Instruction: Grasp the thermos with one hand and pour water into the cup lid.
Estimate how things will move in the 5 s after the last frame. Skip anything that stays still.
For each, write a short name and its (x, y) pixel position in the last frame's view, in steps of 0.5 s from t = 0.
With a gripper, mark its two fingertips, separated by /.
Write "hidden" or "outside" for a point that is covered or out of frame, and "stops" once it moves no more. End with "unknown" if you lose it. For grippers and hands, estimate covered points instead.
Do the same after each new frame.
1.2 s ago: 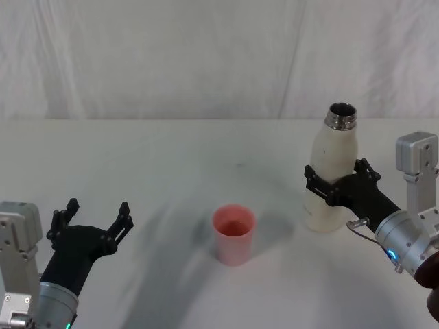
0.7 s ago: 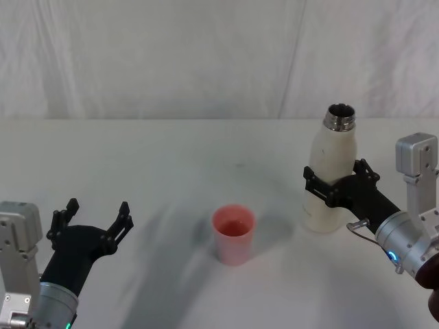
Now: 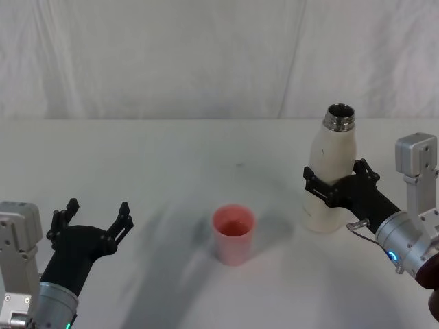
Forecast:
robot's right gripper: (306, 168)/(341, 157) (305, 169)/(342, 157) (305, 169)/(342, 157) (305, 169)/(342, 157) (308, 171)/(345, 159) (314, 179)/(351, 167) (325, 193)/(362, 181) (339, 199)/(378, 187) (347, 206)/(388, 192) (353, 204)/(395, 191) (346, 207)/(389, 194)

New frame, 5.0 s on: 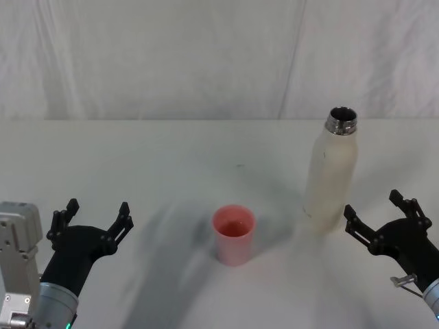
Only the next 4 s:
robot's right gripper: (347, 207)/(390, 194) (328, 212)/(370, 199) (321, 210)/(363, 196) (319, 209)/(361, 194) (311, 215)/(352, 196) (315, 218)/(356, 200) (316, 222)/(358, 204) stops

